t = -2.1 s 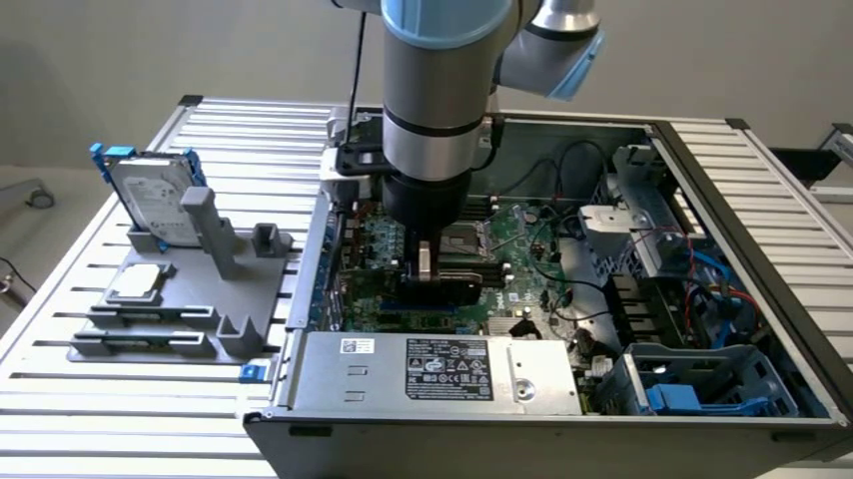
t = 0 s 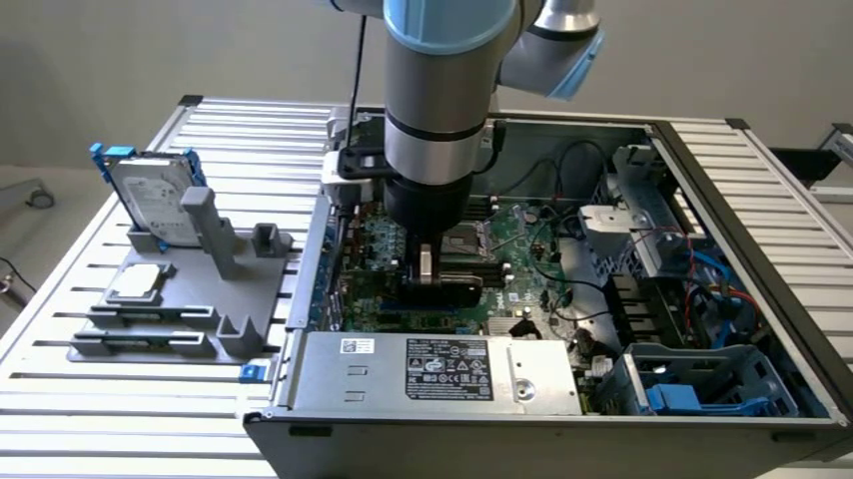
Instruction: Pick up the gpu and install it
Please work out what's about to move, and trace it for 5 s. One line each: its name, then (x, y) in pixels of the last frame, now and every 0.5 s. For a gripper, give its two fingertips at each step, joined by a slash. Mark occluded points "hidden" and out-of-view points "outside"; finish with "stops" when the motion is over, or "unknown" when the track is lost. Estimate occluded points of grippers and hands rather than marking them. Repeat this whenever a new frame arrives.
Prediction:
gripper: (416, 279)/(417, 291) (415, 278)/(416, 291) (414, 267)/(416, 289) (413, 255)/(415, 282) (412, 247)/(414, 275) (412, 254)/(413, 268) (412, 260)/(412, 261) stops

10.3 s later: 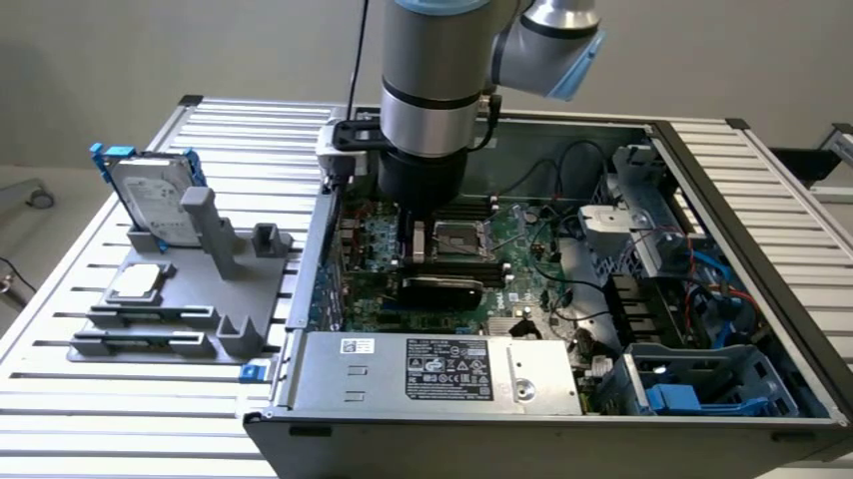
gripper: (408, 271)/(408, 272) (408, 265)/(408, 266) (404, 261)/(405, 261) (394, 260)/(394, 261) (384, 260)/(384, 260) (375, 262)/(375, 263) (368, 265)/(368, 265) (363, 264)/(363, 265) (360, 262)/(360, 263) (356, 262)/(356, 262) (353, 260)/(353, 260)

